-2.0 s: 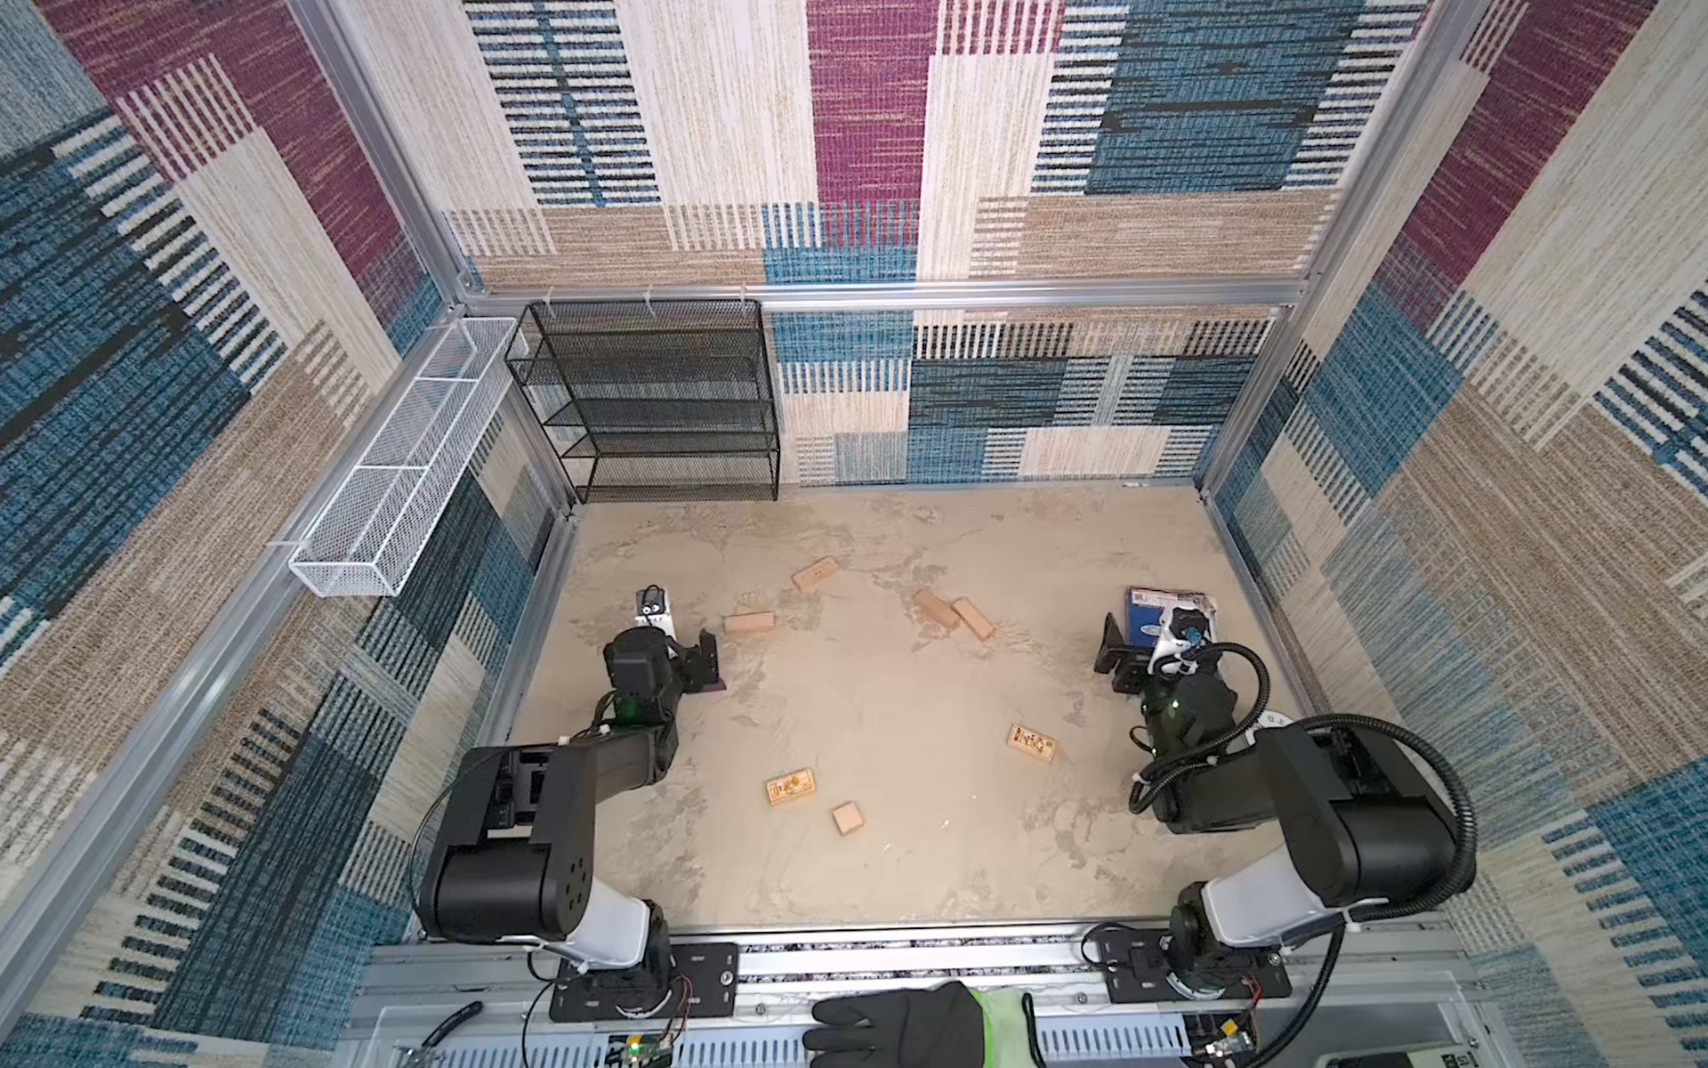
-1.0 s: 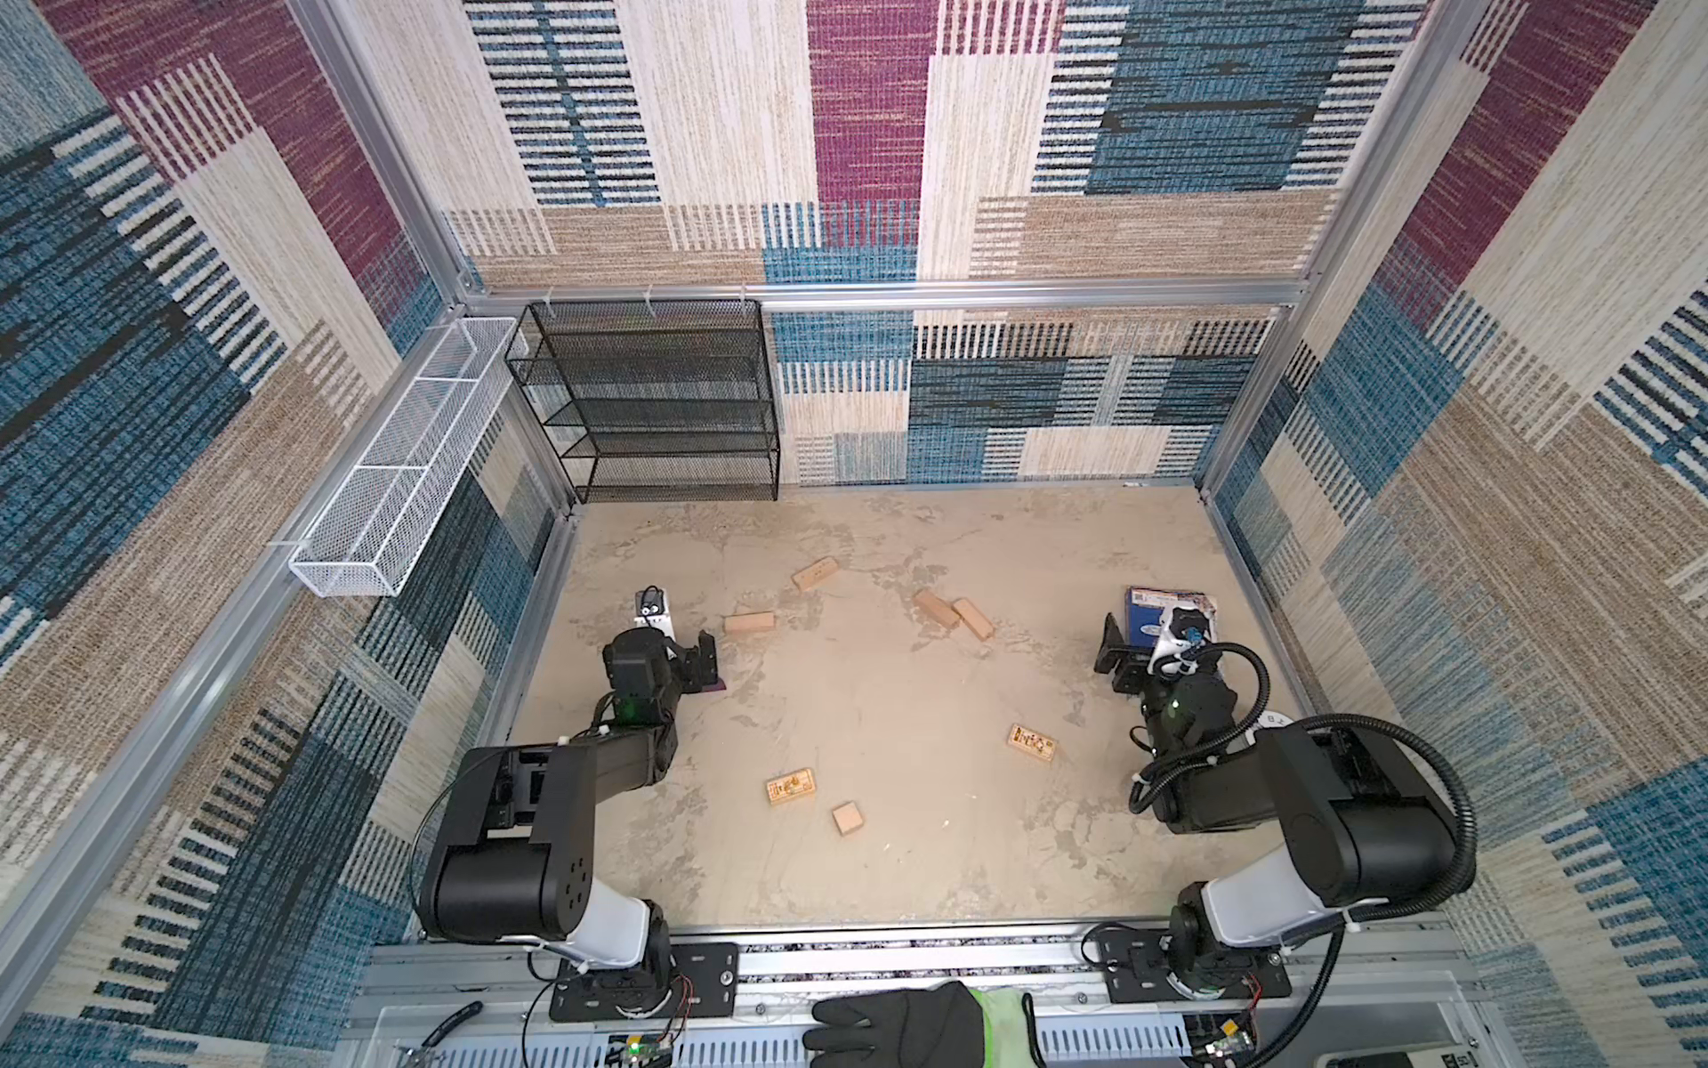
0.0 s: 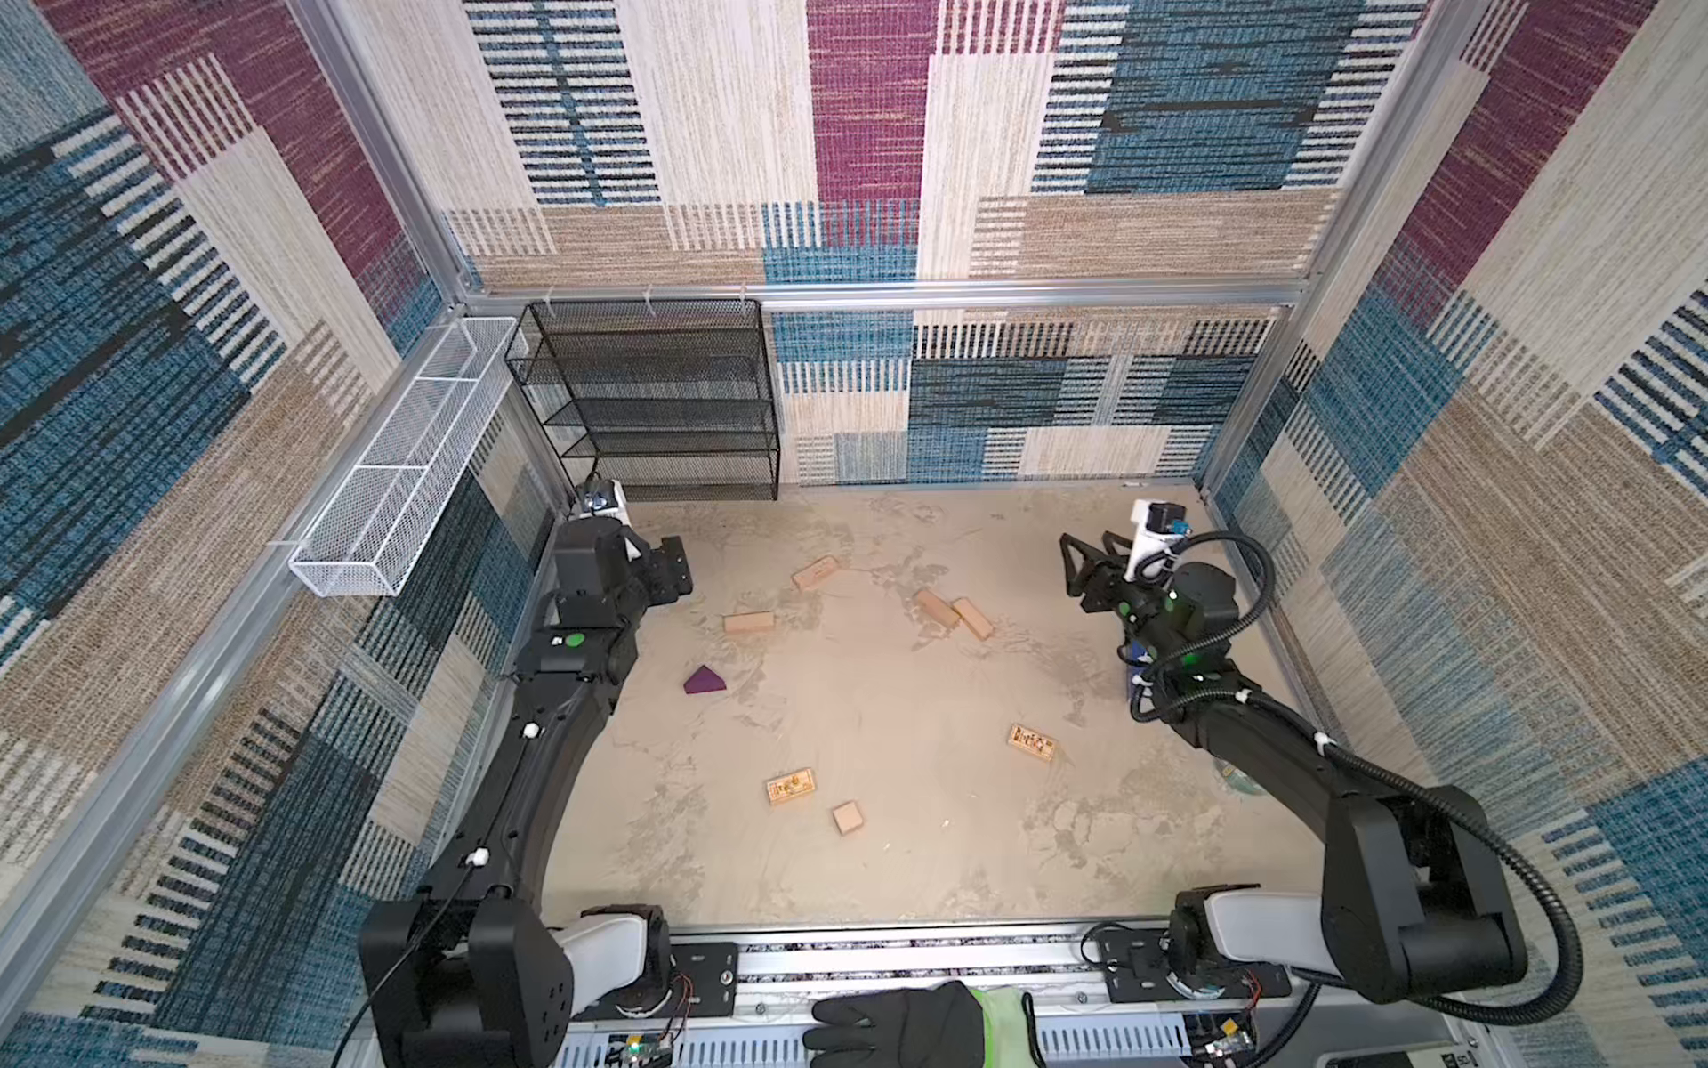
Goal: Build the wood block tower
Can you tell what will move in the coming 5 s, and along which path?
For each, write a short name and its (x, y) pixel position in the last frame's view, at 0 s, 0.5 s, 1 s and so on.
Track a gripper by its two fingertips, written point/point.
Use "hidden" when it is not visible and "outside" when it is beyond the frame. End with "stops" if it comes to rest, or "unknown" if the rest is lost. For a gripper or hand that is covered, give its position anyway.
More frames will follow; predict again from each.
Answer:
plain wooden block: (937, 606) (937, 606) (937, 606) (937, 606) (937, 607) (930, 619) (897, 657) (878, 678) hidden hidden hidden
robot's left gripper: (607, 556)/(672, 544) (705, 556)/(745, 552) (672, 585)/(720, 583) (681, 592)/(727, 589) (763, 607)/(789, 593) (770, 605)/(793, 592) (767, 604)/(790, 593) (741, 613)/(770, 605) (735, 611)/(765, 604) stops
robot's right gripper: (1062, 538)/(1100, 537) (936, 545)/(960, 532) (914, 571)/(936, 560) (914, 586)/(935, 577) (915, 605)/(936, 596) (921, 611)/(936, 604) (891, 640)/(903, 636) (877, 668)/(891, 669) (868, 659)/(882, 662) stops

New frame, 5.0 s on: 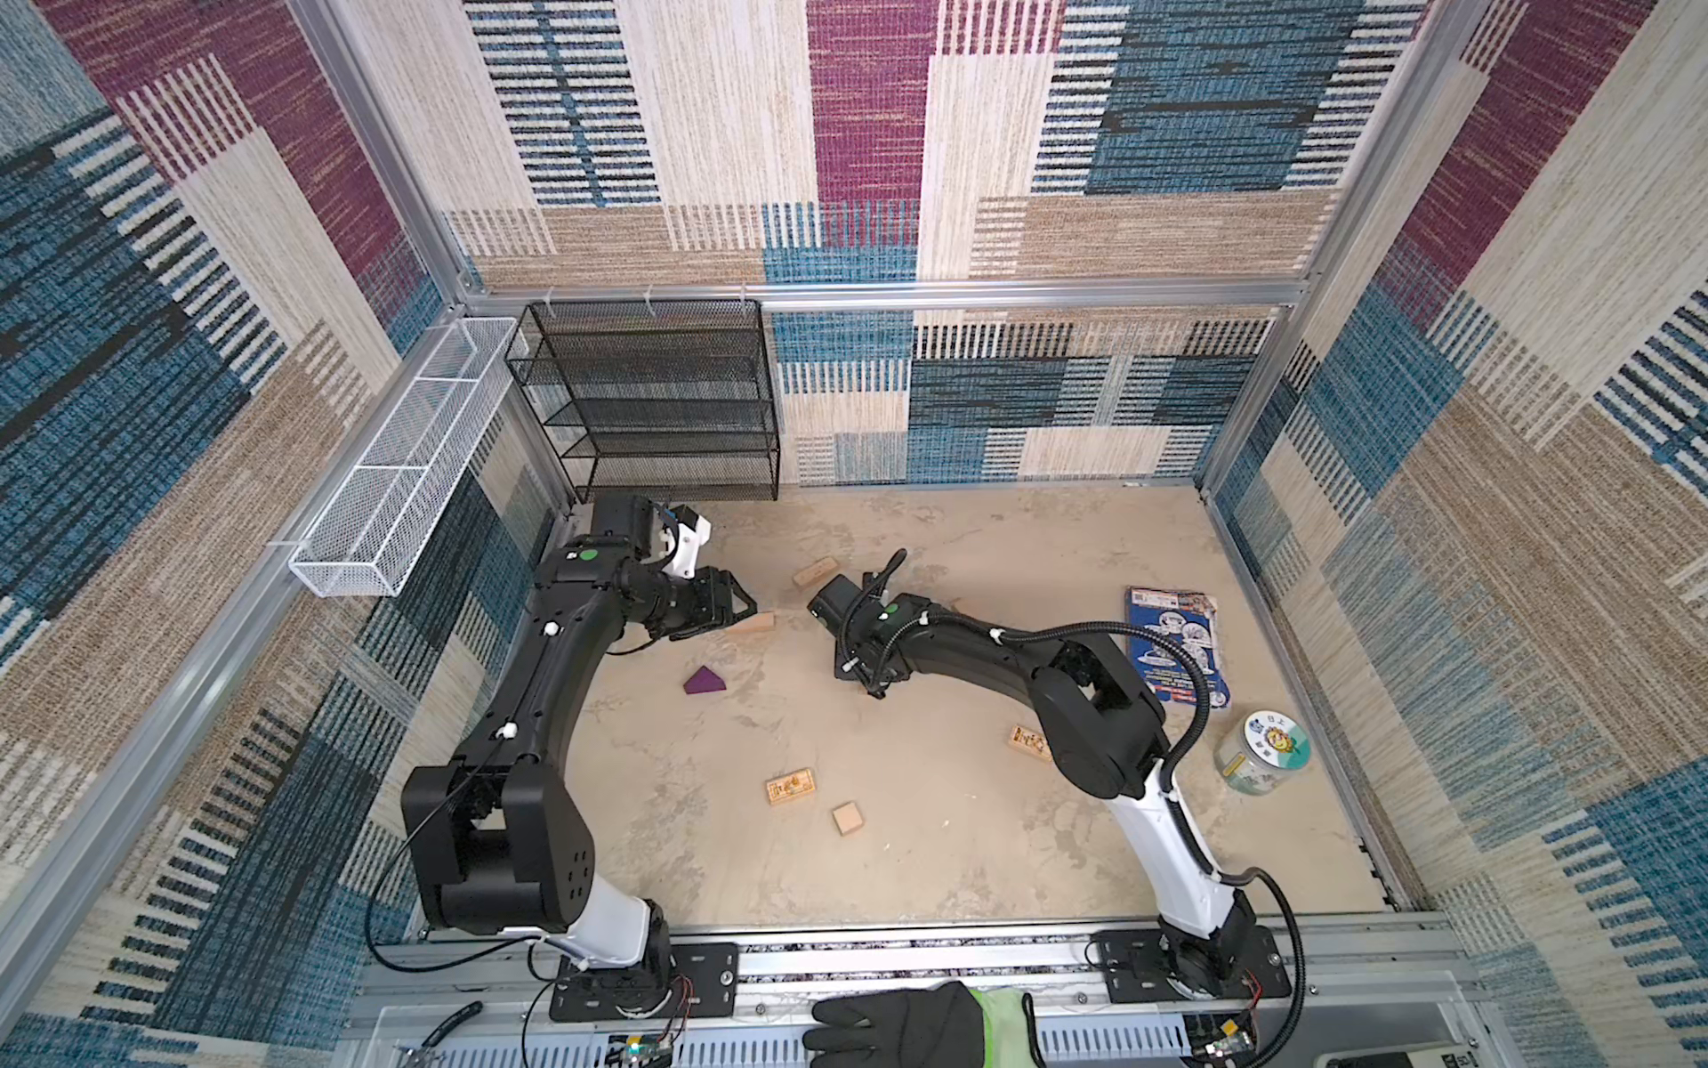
robot's left gripper: (724, 617)/(755, 608) (724, 618)/(754, 609) (720, 620)/(750, 610) (711, 618)/(741, 607) (700, 616)/(730, 604) (696, 608)/(727, 598) (786, 566)/(819, 567) (808, 516)/(842, 517) (808, 550)/(851, 553) stops
robot's right gripper: (855, 661)/(880, 662) (862, 666)/(880, 666) (860, 666)/(882, 667) (863, 665)/(879, 667) (851, 657)/(882, 659) (858, 588)/(892, 587) (909, 544)/(977, 537) (935, 553)/(980, 550) (957, 579)/(1014, 607) (949, 579)/(998, 618) (944, 597)/(992, 634)

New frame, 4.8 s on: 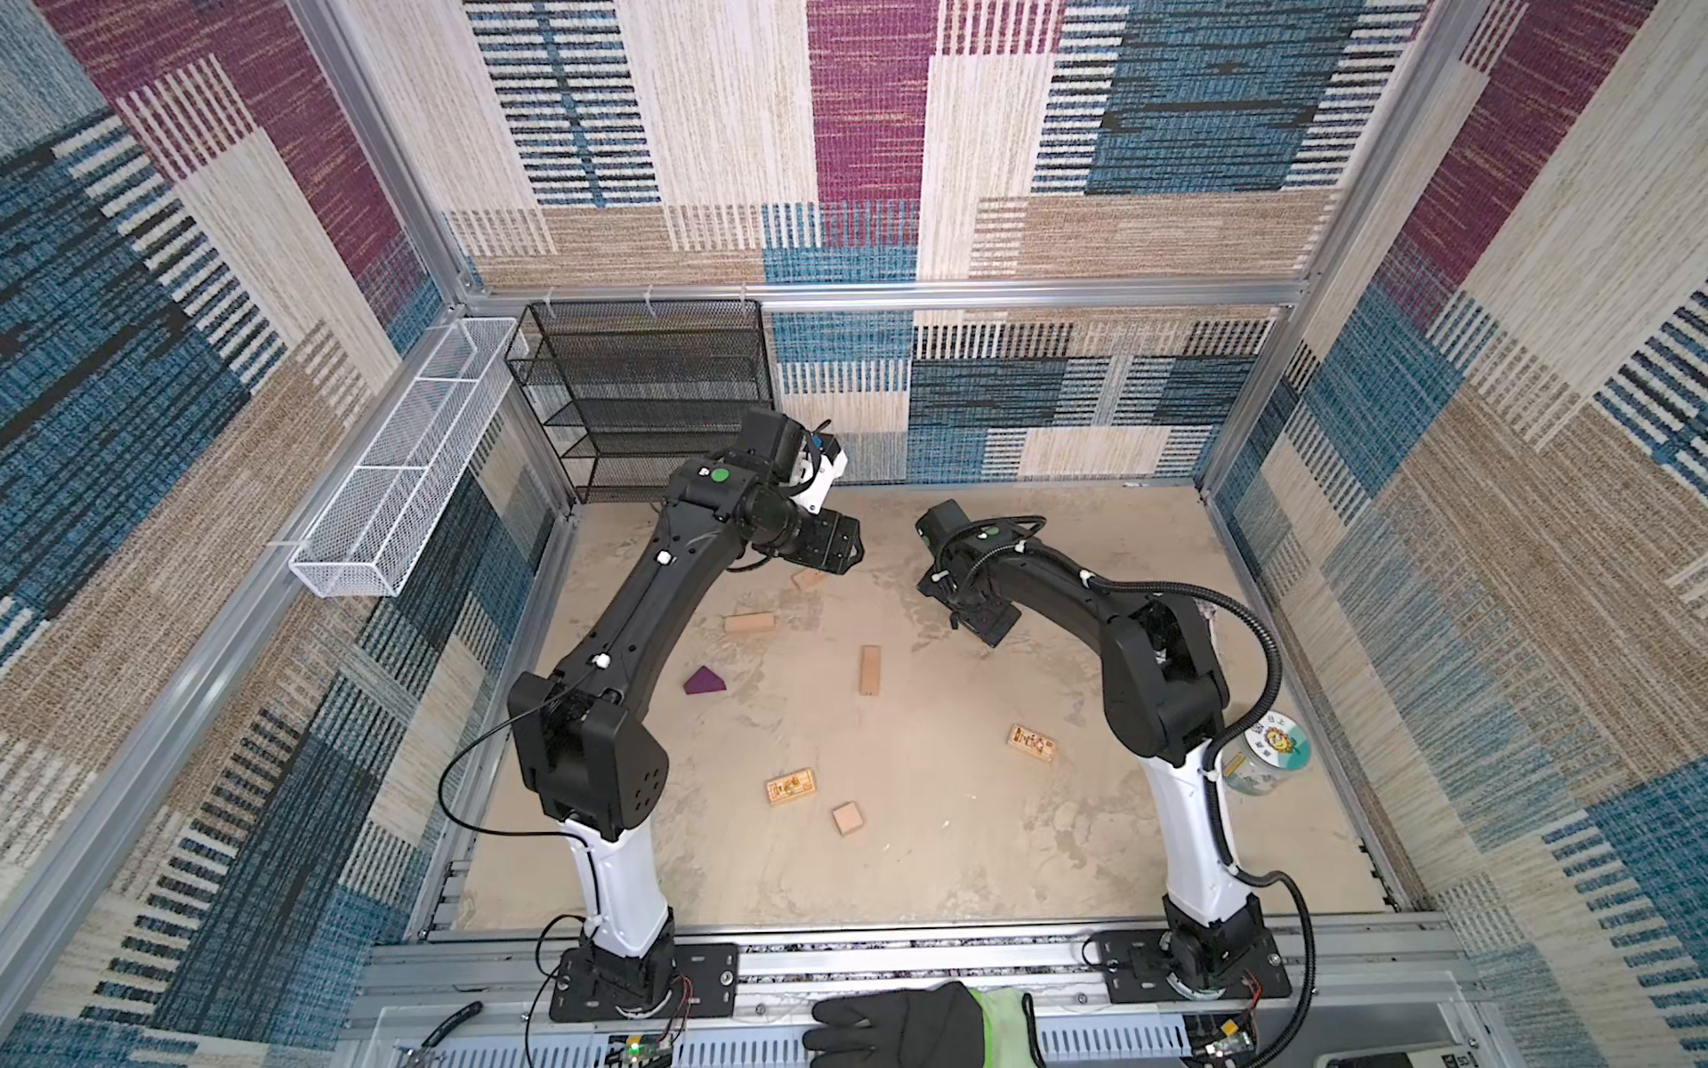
robot's left gripper: (813, 543)/(861, 555) (817, 545)/(865, 557) (818, 547)/(865, 558) (822, 549)/(868, 559) (813, 535)/(861, 547) (771, 542)/(823, 556) (724, 551)/(780, 567) (749, 660)/(794, 679) stops
robot's right gripper: (943, 592)/(991, 629) (945, 596)/(992, 631) (952, 604)/(993, 632) (962, 615)/(994, 635) (936, 605)/(982, 615) (879, 608)/(927, 606) (848, 637)/(894, 645) (850, 664)/(897, 671) stops

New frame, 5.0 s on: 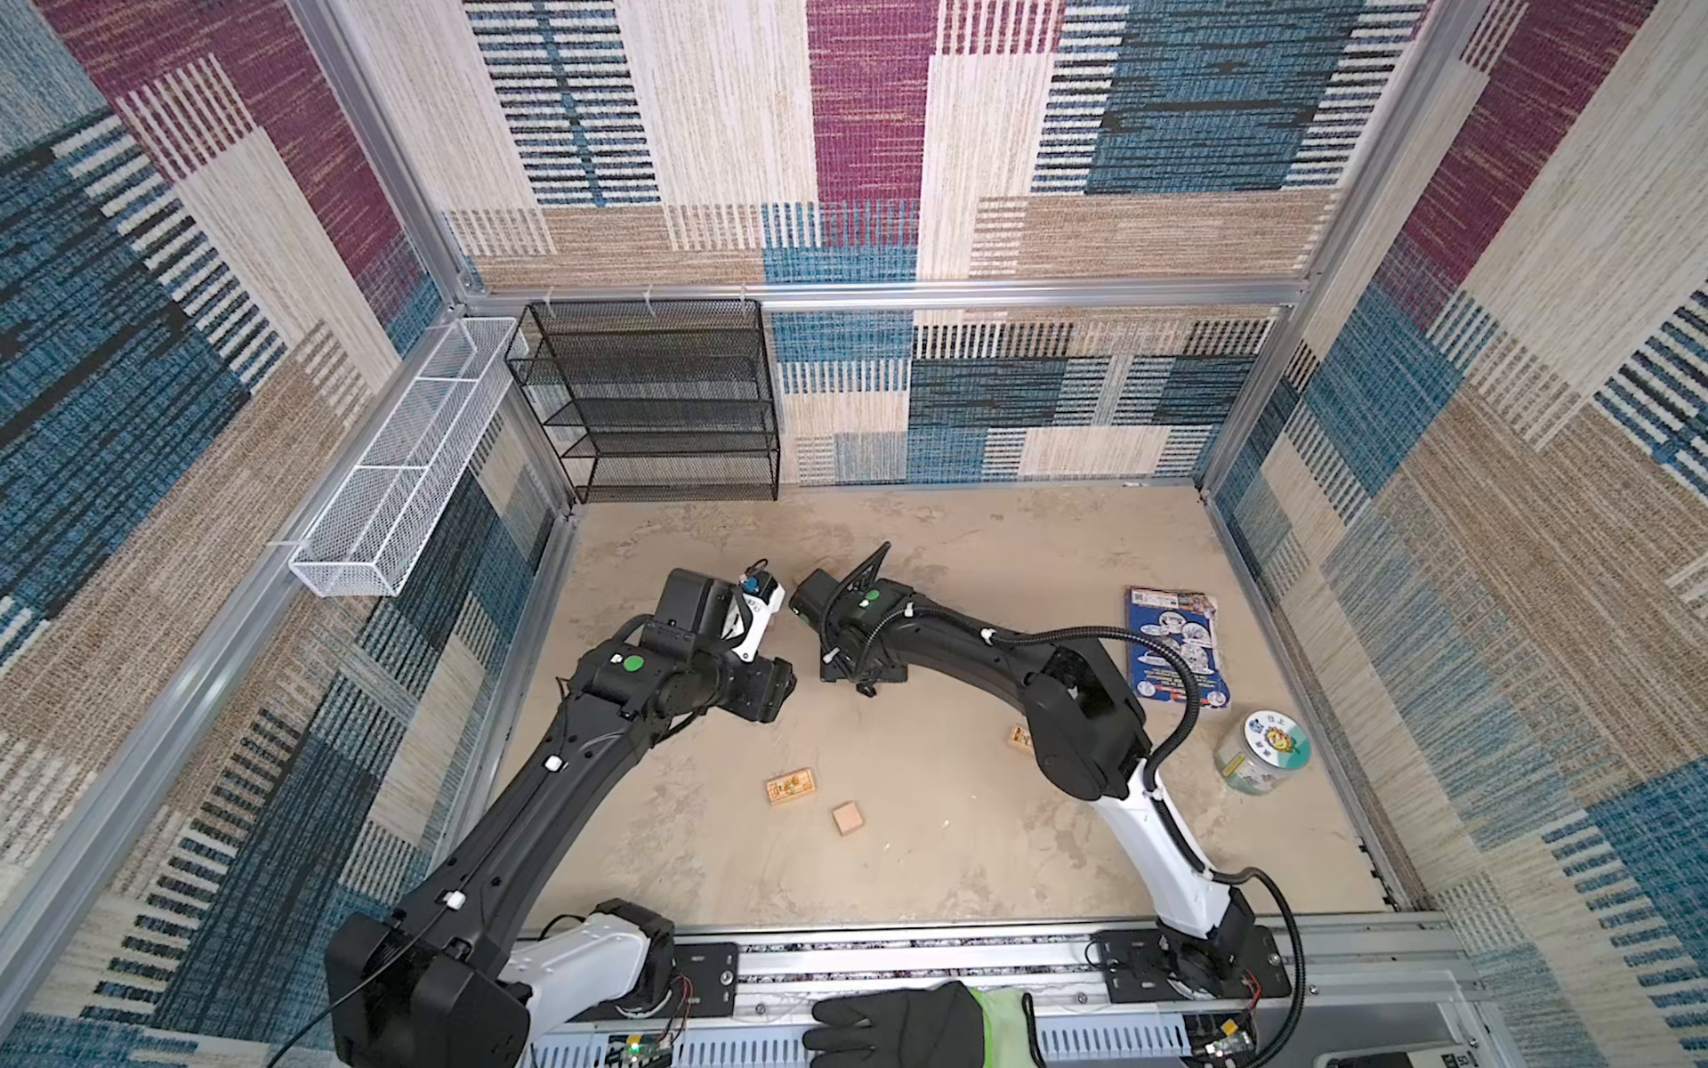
robot's left gripper: (749, 667)/(793, 684) (747, 667)/(791, 684) (747, 668)/(791, 685) (746, 668)/(791, 685) (746, 669)/(790, 686) (747, 669)/(791, 686) (748, 670)/(792, 687) (748, 670)/(792, 687) (743, 669)/(787, 686) (743, 623)/(790, 640) (847, 564)/(885, 583)
robot's right gripper: (842, 664)/(888, 665) (845, 665)/(891, 665) (844, 666)/(894, 667) (842, 671)/(904, 672) (838, 667)/(902, 668) (842, 661)/(904, 662) (845, 663)/(902, 665) (845, 665)/(903, 667) (839, 655)/(902, 656) (855, 637)/(919, 627) (938, 649)/(969, 639)

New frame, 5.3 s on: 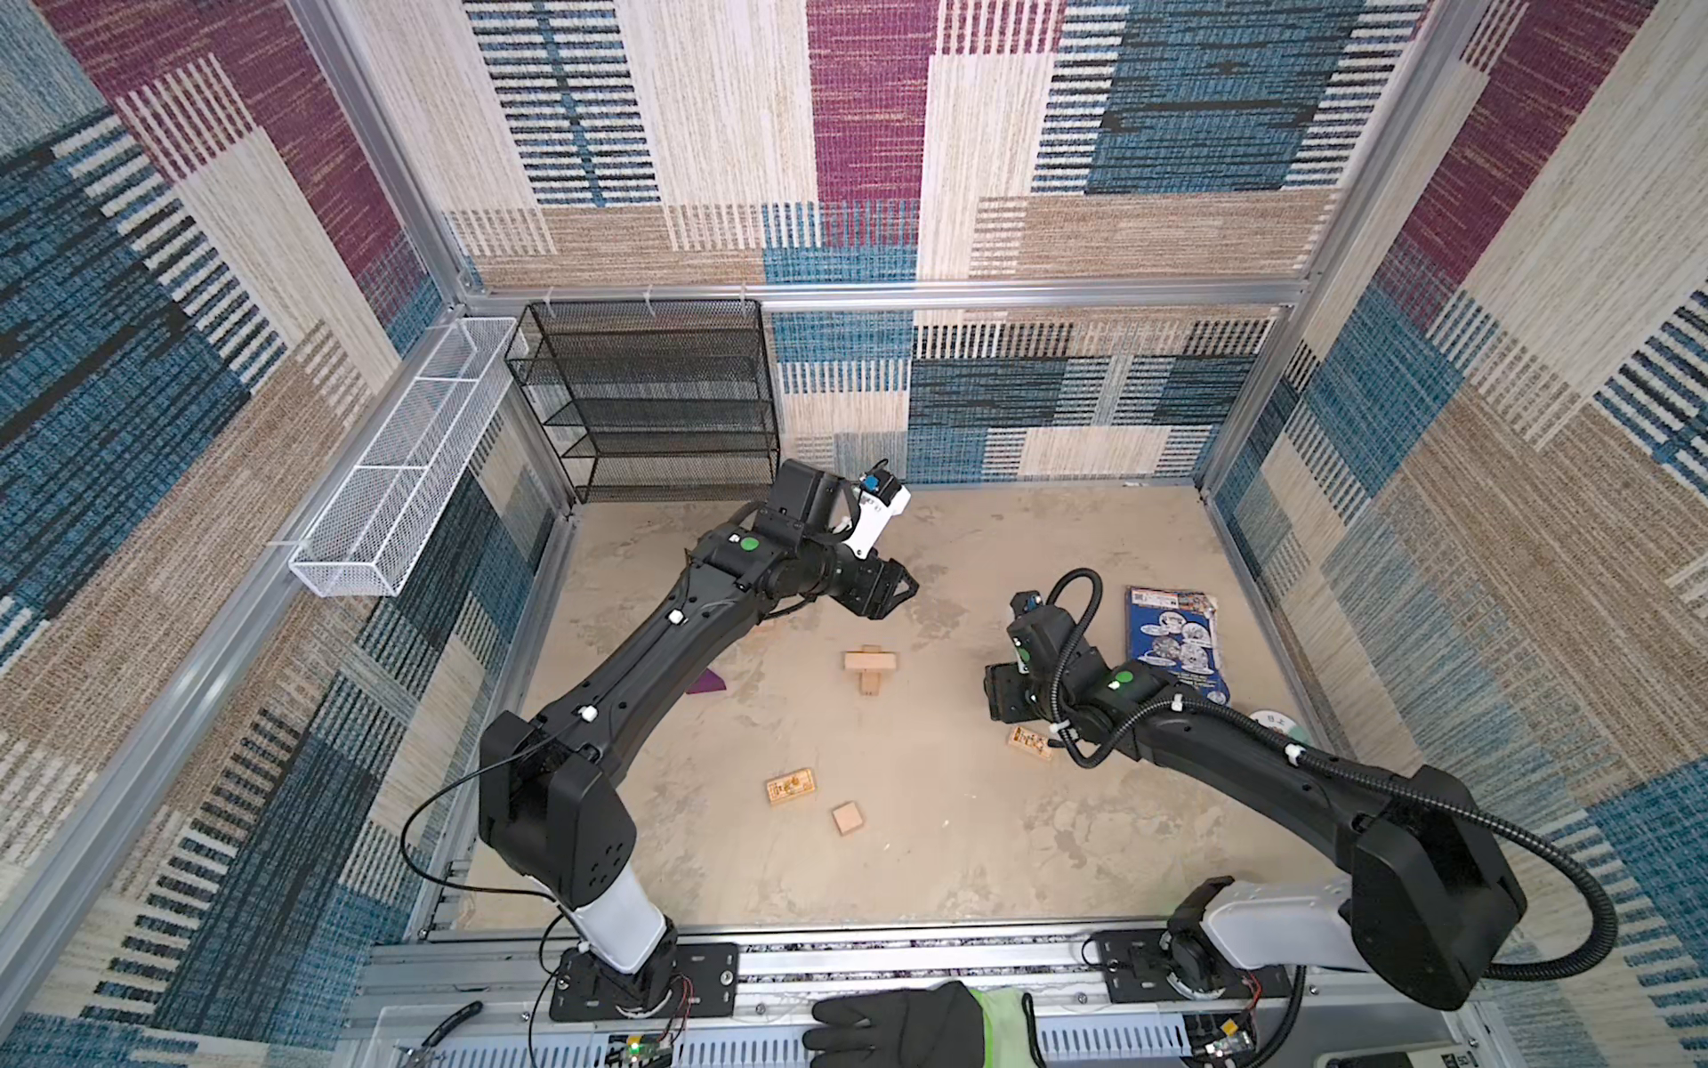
printed wooden block: (1030, 740) (1030, 740) (1030, 740) (1030, 749) (1031, 772) (1029, 784) (1016, 797) stops
robot's left gripper: (880, 568)/(914, 589) (864, 578)/(899, 605) (860, 571)/(895, 598) (857, 572)/(893, 599) (869, 584)/(903, 609) (874, 588)/(907, 612) (875, 590)/(909, 616) (874, 590)/(908, 617) (879, 594)/(912, 624) stops
robot's right gripper: (985, 686)/(1030, 680) (953, 676)/(994, 670) (986, 728)/(1036, 724) (978, 735)/(1026, 734) (991, 755)/(1034, 754) (987, 771)/(1030, 770) (975, 789)/(1018, 786) (993, 800)/(1026, 796) stops

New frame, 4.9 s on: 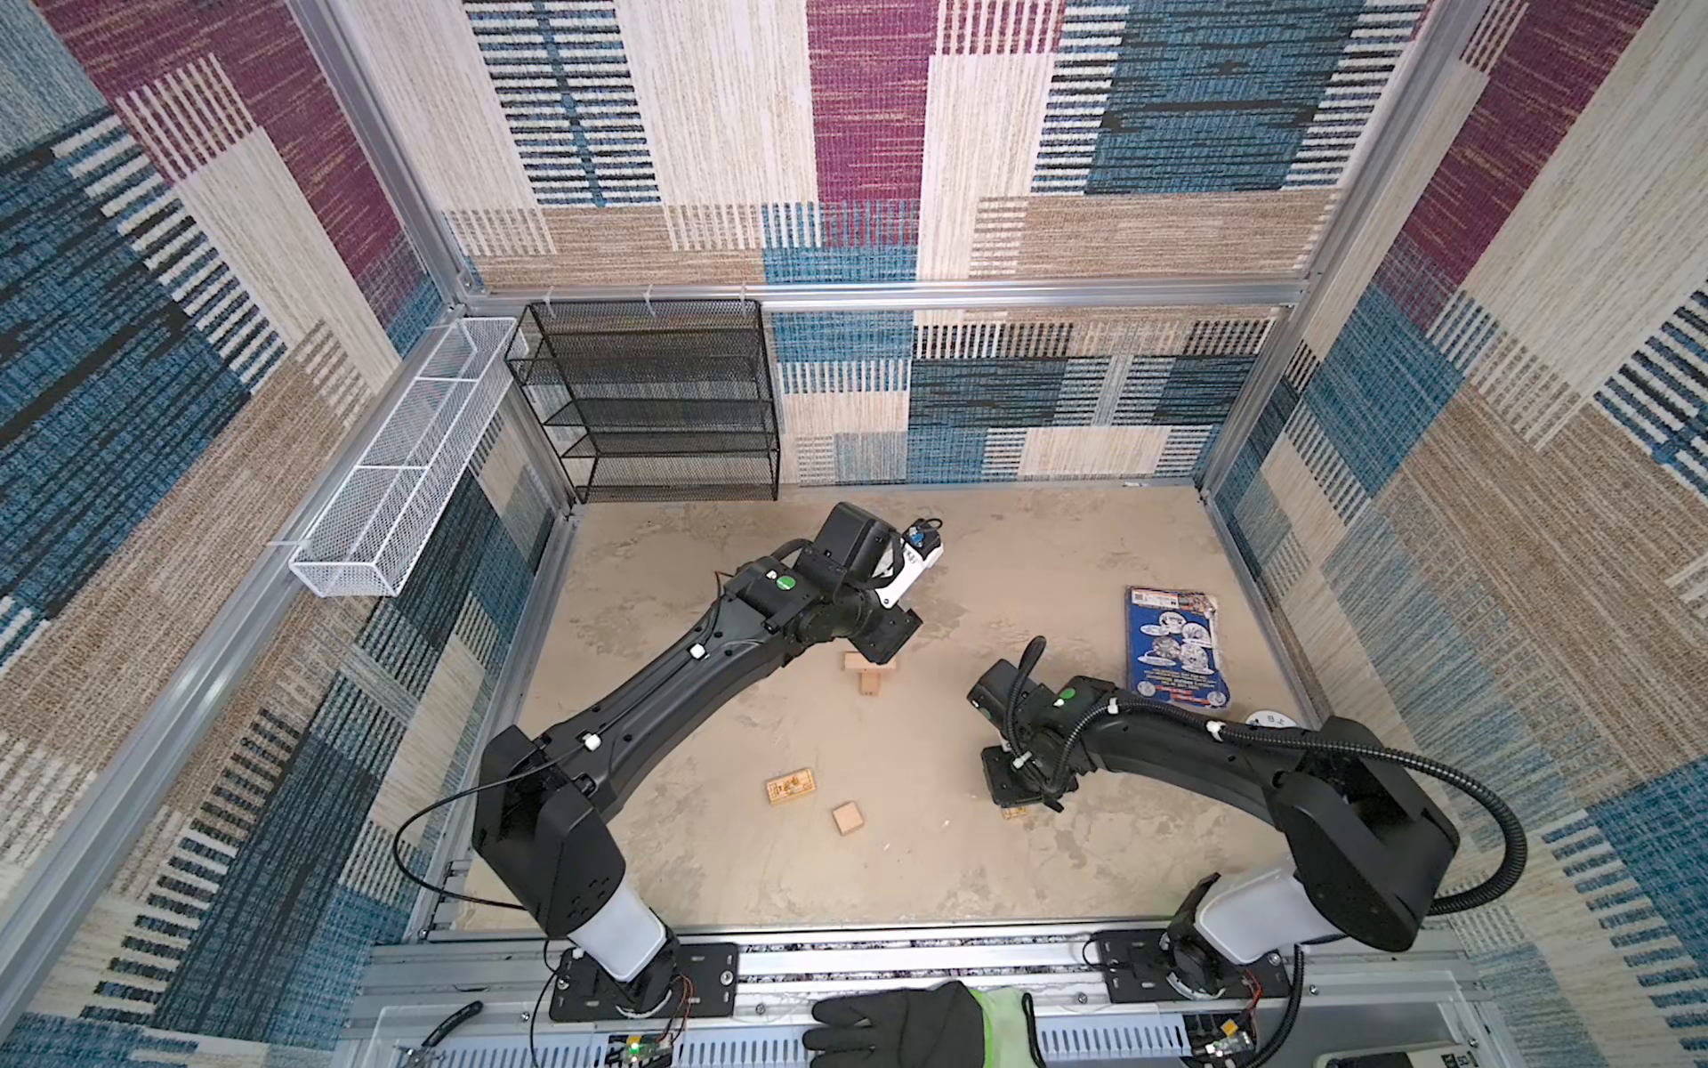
printed wooden block: (1017, 801) (1016, 800) (1012, 794) (994, 763) (953, 708) (911, 668) (890, 660) (879, 660) stops
robot's left gripper: (881, 597)/(913, 630) (879, 598)/(912, 631) (875, 597)/(907, 630) (870, 590)/(907, 618) (835, 635)/(874, 657) (793, 671)/(834, 685) stops
robot's right gripper: (999, 796)/(1019, 793) (999, 795)/(1018, 791) (998, 793)/(1018, 790) (985, 763)/(1004, 762) (943, 697)/(962, 696) (900, 663)/(920, 661) (882, 653)/(901, 652) (869, 651)/(887, 650) stops

